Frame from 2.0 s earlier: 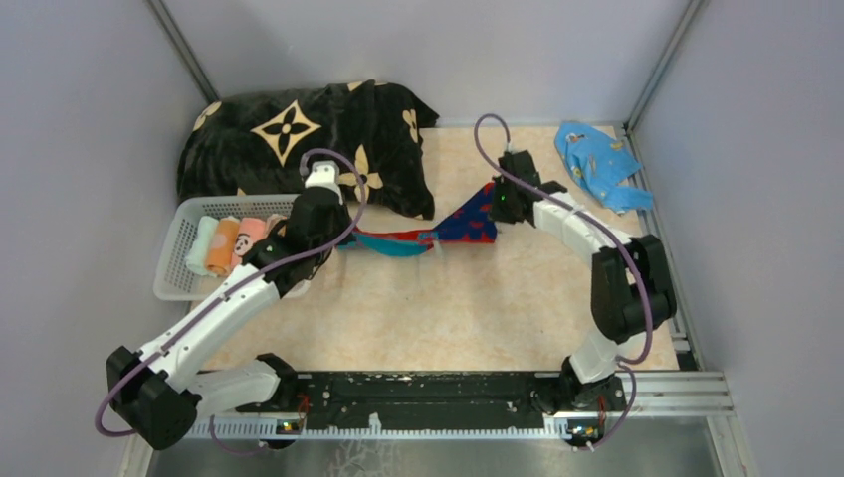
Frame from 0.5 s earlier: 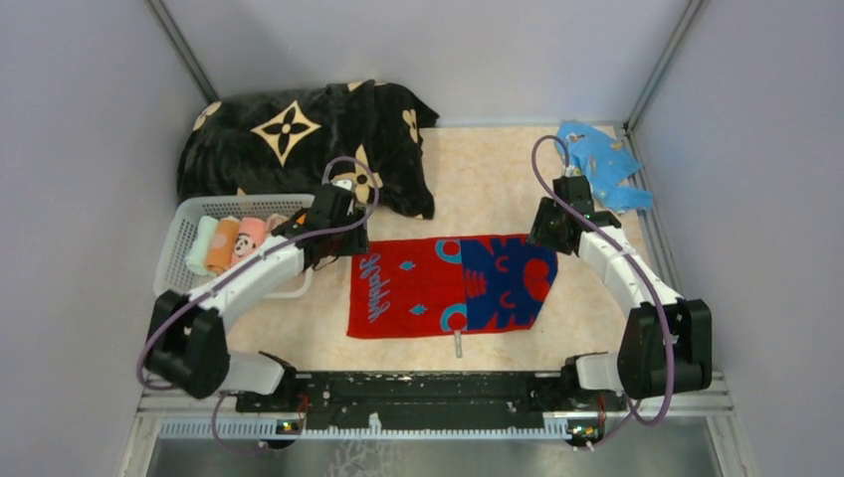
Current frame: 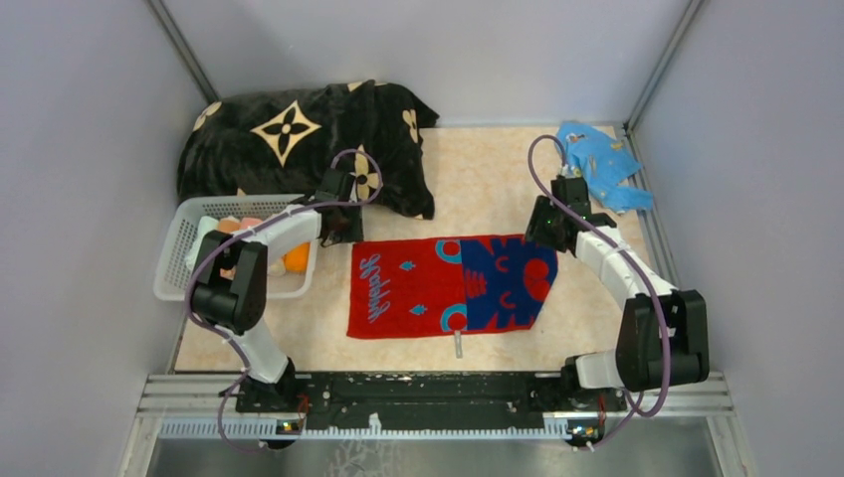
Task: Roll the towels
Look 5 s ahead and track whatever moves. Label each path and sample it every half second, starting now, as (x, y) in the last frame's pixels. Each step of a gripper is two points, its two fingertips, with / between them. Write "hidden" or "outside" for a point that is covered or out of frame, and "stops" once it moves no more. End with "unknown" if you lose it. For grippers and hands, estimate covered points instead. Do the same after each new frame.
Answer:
red and blue patterned towel: (451, 286) (451, 286) (451, 286) (451, 286) (451, 286) (451, 286) (451, 286) (450, 279) (448, 261) (445, 243) (446, 238)
robot's left gripper: (352, 239)/(361, 238) (350, 246)/(360, 245) (352, 242)/(362, 242) (349, 249)/(361, 249) (348, 245)/(361, 245) (351, 249)/(360, 249) (356, 249)/(359, 249) (358, 249)/(358, 249) (358, 249)/(358, 249) (355, 224)/(355, 224) (322, 157)/(322, 157)
robot's right gripper: (527, 236)/(544, 242) (525, 238)/(541, 243) (525, 239)/(542, 244) (526, 237)/(543, 242) (527, 237)/(544, 242) (528, 237)/(544, 242) (535, 227)/(553, 233) (548, 233)/(560, 236) (551, 236)/(554, 236) (553, 219)/(553, 220) (581, 156)/(582, 156)

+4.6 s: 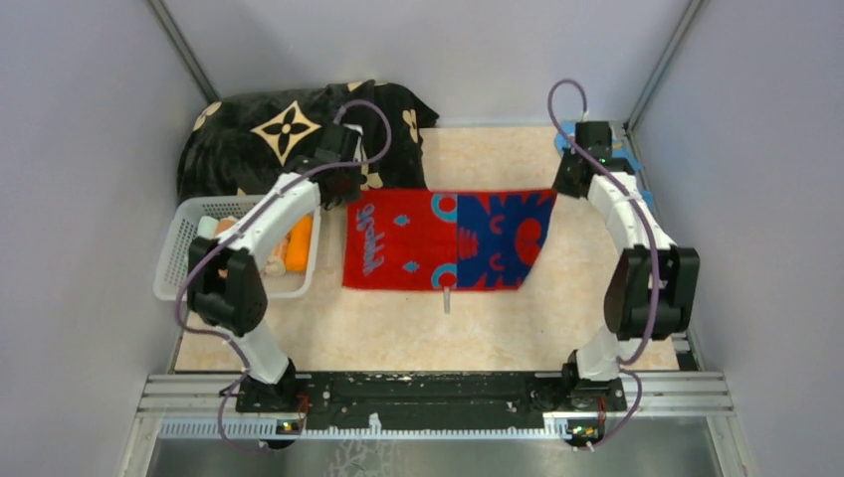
red and blue patterned towel: (444, 238) (447, 238) (452, 246) (459, 261) (460, 251) (460, 258) (460, 269) stops
robot's left gripper: (350, 196)/(350, 196) (318, 169)/(318, 169) (331, 202)/(331, 202) (360, 221)/(360, 221) (356, 207)/(356, 207) (354, 224)/(354, 224) (354, 252)/(354, 252) (356, 270)/(356, 270) (347, 274)/(362, 272) (357, 264)/(374, 261) (356, 255)/(373, 251)
robot's right gripper: (559, 191)/(560, 191) (585, 168)/(585, 168) (584, 197)/(585, 198) (562, 210)/(562, 210) (567, 199)/(567, 199) (570, 224)/(570, 224) (576, 245)/(577, 245) (575, 268)/(575, 268) (565, 275)/(576, 283) (554, 255)/(568, 264) (555, 241)/(570, 251)

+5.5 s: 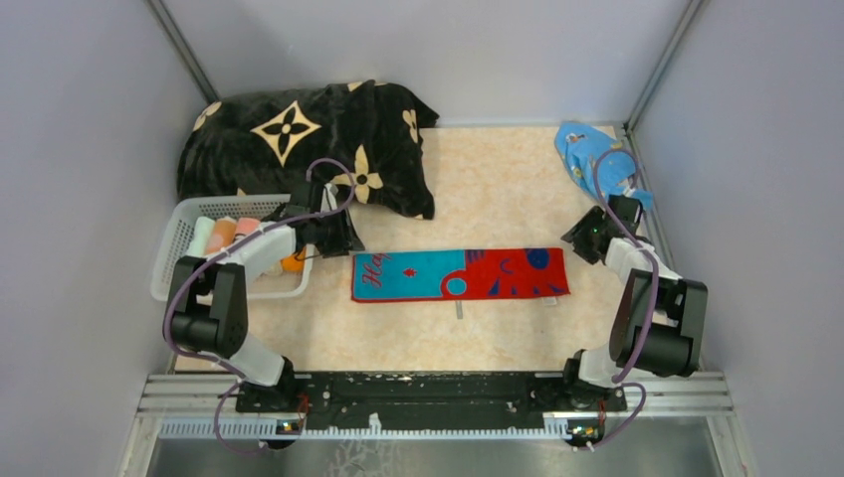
robot's left gripper: (349, 251)/(362, 247) (356, 255)/(365, 251) (359, 254)/(364, 252) (359, 255)/(359, 255) (358, 252)/(358, 252) (357, 249)/(357, 249) (350, 245)/(361, 240) (354, 257)/(369, 253) (354, 255)/(369, 248) (363, 254)/(377, 245) (376, 253)/(385, 243)
robot's right gripper: (565, 237)/(576, 248) (557, 245)/(565, 254) (558, 248)/(562, 252) (562, 246)/(563, 246) (565, 238)/(565, 239) (563, 237)/(565, 239) (564, 234)/(574, 242) (563, 251)/(575, 257) (561, 254)/(574, 261) (558, 257)/(572, 263) (555, 258)/(569, 264)

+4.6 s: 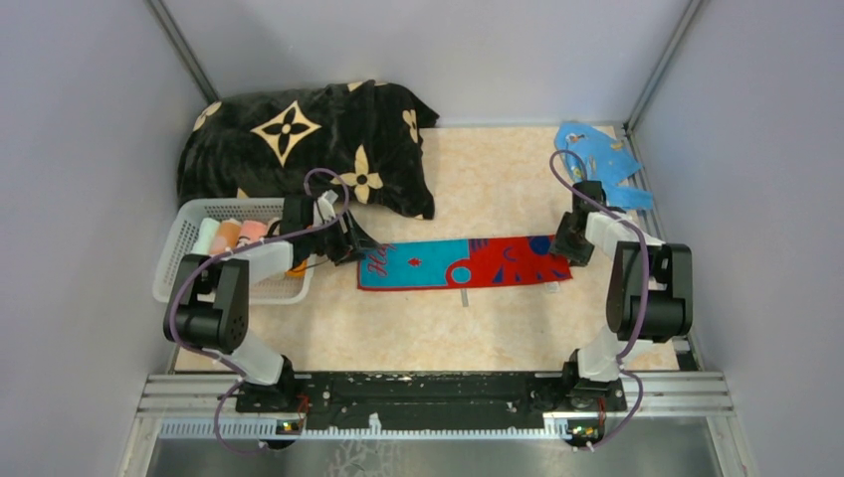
red and blue patterned towel: (464, 262) (464, 262) (463, 262) (462, 262) (462, 262) (464, 262) (475, 261) (487, 260) (464, 260) (448, 262) (445, 262)
robot's left gripper: (367, 254)/(380, 246) (377, 251)/(386, 241) (376, 249)/(385, 239) (379, 245)/(385, 235) (372, 251)/(389, 242) (385, 254)/(397, 243) (374, 238)/(393, 233) (373, 248)/(395, 244) (375, 253)/(394, 250) (383, 266)/(396, 263) (389, 272)/(396, 270)
robot's right gripper: (556, 258)/(570, 264) (555, 258)/(569, 263) (557, 256)/(558, 257) (556, 256)/(557, 256) (555, 255)/(556, 256) (555, 255)/(556, 256) (561, 254)/(562, 254) (584, 241)/(585, 241) (497, 238)/(498, 238) (440, 248)/(441, 248) (425, 251)/(426, 251)

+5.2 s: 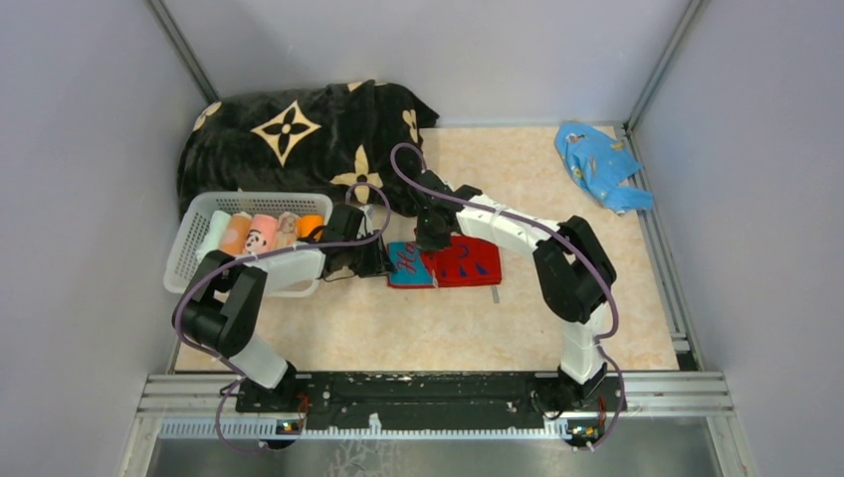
robot's left gripper: (389, 272)/(396, 270) (390, 271)/(396, 270) (379, 273)/(394, 269) (387, 263)/(400, 260) (396, 264)/(405, 262) (403, 262)/(403, 262) (397, 257)/(397, 257) (387, 269)/(388, 269) (380, 257)/(392, 254) (393, 267)/(400, 265) (398, 237)/(409, 234)
robot's right gripper: (421, 252)/(422, 252) (410, 254)/(412, 254) (399, 245)/(413, 246) (456, 239)/(474, 241) (469, 242)/(491, 243) (472, 241)/(495, 242) (472, 244)/(495, 245) (466, 252)/(488, 253) (454, 262)/(471, 265) (461, 266)/(474, 273) (452, 222)/(463, 229)

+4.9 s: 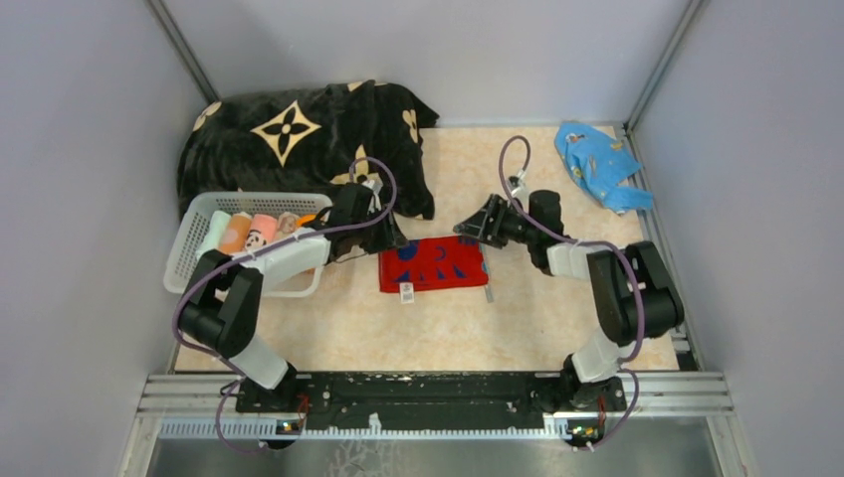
red and blue patterned towel: (433, 264) (431, 265) (430, 269) (431, 277) (432, 282) (433, 279) (434, 277) (429, 267) (426, 261) stops
robot's left gripper: (396, 245)/(407, 242) (388, 245)/(400, 242) (404, 239)/(420, 239) (380, 249)/(399, 247) (385, 265)/(401, 263) (415, 233)/(432, 234) (410, 253)/(425, 255) (421, 263)/(431, 263) (388, 244)/(404, 242) (361, 261)/(380, 254) (354, 276)/(372, 266)
robot's right gripper: (455, 228)/(467, 234) (454, 232)/(465, 240) (448, 281)/(465, 284) (462, 281)/(480, 278) (462, 299)/(474, 297) (447, 304)/(465, 300) (438, 306)/(451, 302) (435, 316)/(447, 314) (421, 303)/(438, 292) (421, 308)/(433, 291) (422, 311)/(428, 301)

